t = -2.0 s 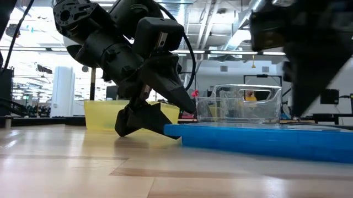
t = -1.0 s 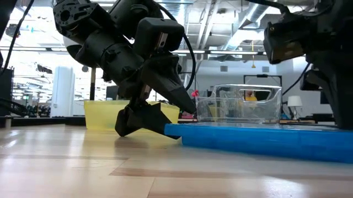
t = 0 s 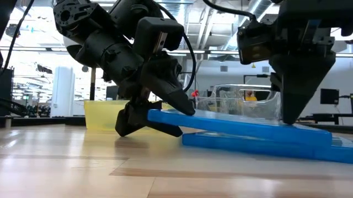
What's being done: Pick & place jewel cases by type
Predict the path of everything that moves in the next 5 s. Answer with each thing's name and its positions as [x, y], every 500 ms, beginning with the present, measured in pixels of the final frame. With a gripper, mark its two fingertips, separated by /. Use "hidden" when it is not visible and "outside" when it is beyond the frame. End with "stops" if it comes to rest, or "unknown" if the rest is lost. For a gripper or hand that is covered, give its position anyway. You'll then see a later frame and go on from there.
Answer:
translucent blue disc case: [240, 127] [246, 119] [243, 107] [229, 65] [212, 49] [188, 41] [157, 34] [133, 32] [137, 51] [144, 75] [144, 84]
robot's left gripper: [180, 134]/[190, 115] [185, 123]/[189, 114] [195, 91]/[197, 85] [202, 53]/[203, 50] [193, 39]/[194, 37] [182, 38]/[183, 36] [148, 33]/[150, 30] [129, 27]/[130, 24] [135, 46]/[136, 45] [150, 69]/[150, 68] [147, 75]/[148, 73]
robot's right gripper: [288, 124]/[288, 124] [305, 118]/[305, 118] [320, 41]/[320, 41] [307, 22]/[307, 22] [294, 27]/[294, 27] [276, 33]/[276, 33] [263, 39]/[263, 39] [242, 36]/[242, 36] [237, 38]/[237, 38] stops

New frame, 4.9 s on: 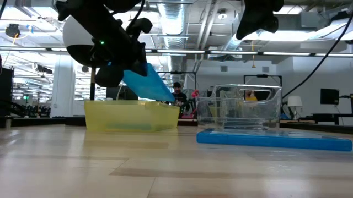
translucent blue disc case: [145, 83] [143, 90] [141, 93] [140, 96] [138, 99] [136, 102] [135, 103] [133, 105] [132, 111] [131, 117] [131, 122]
robot's left gripper: [146, 75]/[147, 74] [145, 79]/[146, 78] [144, 83]/[146, 79] [143, 85]/[148, 79] [143, 89]/[148, 81] [144, 98]/[150, 92] [144, 103]/[151, 98] [142, 105]/[151, 100] [142, 105]/[150, 101] [145, 104]/[154, 99] [147, 103]/[163, 92]

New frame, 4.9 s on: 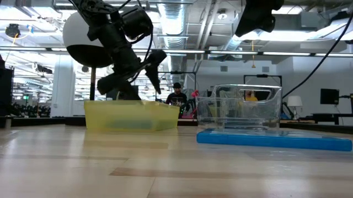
translucent blue disc case: [272, 140] [272, 140] [272, 140] [272, 140] [272, 140] [272, 140] [272, 140] [272, 140] [222, 124] [243, 116] [264, 109]
robot's left gripper: [143, 105]/[159, 95] [179, 73]/[191, 55] [174, 53]/[191, 28] [159, 48]/[176, 18] [145, 88]/[164, 62] [143, 137]/[170, 120] [174, 132]/[201, 112] [191, 141]/[217, 119] [191, 141]/[216, 120] [194, 139]/[216, 121] [220, 115]/[230, 103]
robot's right gripper: [237, 36]/[237, 36] [242, 36]/[242, 36] [276, 36]/[276, 36] [337, 23]/[337, 23] outside outside outside [325, 137]/[325, 137] [275, 136]/[275, 136] [279, 140]/[279, 140] [329, 108]/[329, 108]

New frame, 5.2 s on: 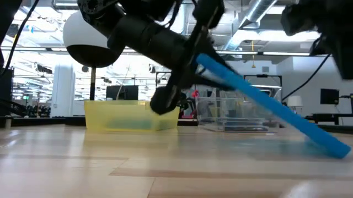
translucent blue disc case: [272, 106] [259, 35] [216, 33] [197, 23] [182, 20] [169, 25] [160, 35] [151, 44] [145, 61] [143, 86] [145, 98]
robot's left gripper: [233, 91]/[239, 81] [230, 31]/[232, 26] [199, 28]/[201, 24] [182, 18]/[184, 15] [167, 18]/[168, 16] [157, 16]/[158, 14] [144, 38]/[145, 36] [141, 43]/[142, 42] [141, 45]/[141, 46] [138, 76]/[137, 77] [144, 87]/[143, 89]
robot's right gripper: [351, 82]/[351, 82] outside outside outside [337, 51]/[337, 51] [315, 45]/[315, 45] [296, 46]/[296, 46] [283, 52]/[283, 52] [284, 77]/[284, 77] [274, 72]/[274, 72] [272, 72]/[272, 72]

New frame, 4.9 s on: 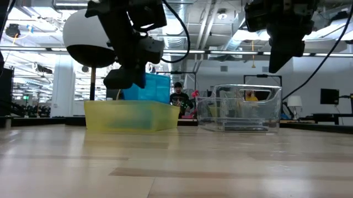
translucent blue disc case: [146, 97] [145, 101] [142, 105] [138, 112] [135, 117] stops
robot's left gripper: [143, 86]/[142, 87] [143, 92]/[140, 95] [143, 92]/[135, 101] [149, 86]/[141, 93] [164, 55]/[164, 51] [180, 10]/outside outside outside outside outside outside
robot's right gripper: [272, 72]/[272, 72] [274, 72]/[274, 72] [278, 71]/[278, 71] [284, 67]/[284, 67] [272, 35]/[272, 35] outside outside outside outside [299, 27]/[299, 27] [296, 36]/[296, 36]

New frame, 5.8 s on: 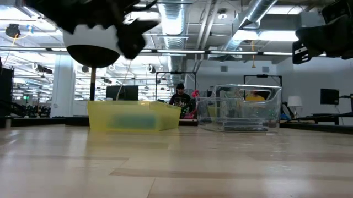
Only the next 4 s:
robot's left gripper: [161, 18]/outside [92, 46]/[69, 20] [88, 33]/[63, 11] [83, 40]/[64, 22] [85, 43]/[68, 27] stops

